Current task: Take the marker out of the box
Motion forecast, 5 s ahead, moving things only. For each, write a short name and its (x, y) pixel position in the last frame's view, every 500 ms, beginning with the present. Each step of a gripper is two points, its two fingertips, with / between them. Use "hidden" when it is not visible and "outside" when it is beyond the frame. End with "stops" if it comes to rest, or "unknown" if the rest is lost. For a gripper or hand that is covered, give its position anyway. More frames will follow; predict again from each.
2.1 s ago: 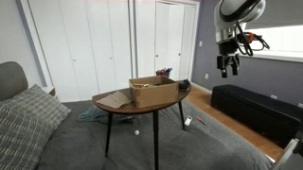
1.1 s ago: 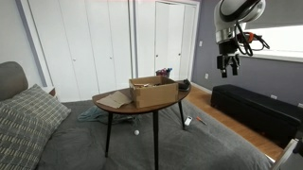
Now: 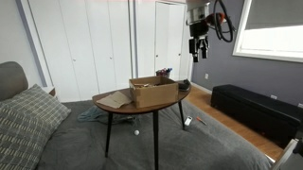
gripper: (205, 58)/(197, 62) (192, 57)/(178, 61) (189, 57)/(175, 61) (183, 60)/(170, 64) (172, 67)/(158, 71) (168, 71)/(155, 75) (167, 74)/(154, 78) (167, 74)/(154, 78) (163, 75)/(152, 79) (162, 78)/(154, 81) (162, 81)/(155, 84)

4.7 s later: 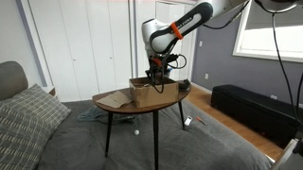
marker: hidden hidden hidden hidden hidden (156, 84) (156, 78) (160, 70) (170, 72) (176, 77) hidden
gripper: (162, 80)/(155, 83) (162, 82)/(156, 85) (162, 82)/(157, 84) (162, 82)/(158, 84) (162, 83)/(159, 84) (161, 81)/(158, 82) (159, 71)/(157, 72) (162, 64)/(160, 64) (175, 65)/(172, 65) (181, 76)/(178, 76) (178, 84)/(176, 84)

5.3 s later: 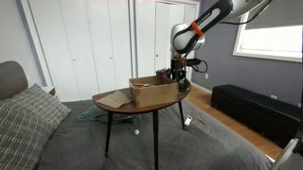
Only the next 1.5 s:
gripper: (178, 86)/(174, 86) (181, 81)/(171, 83) (186, 71)/(174, 72) (196, 60)/(184, 62)

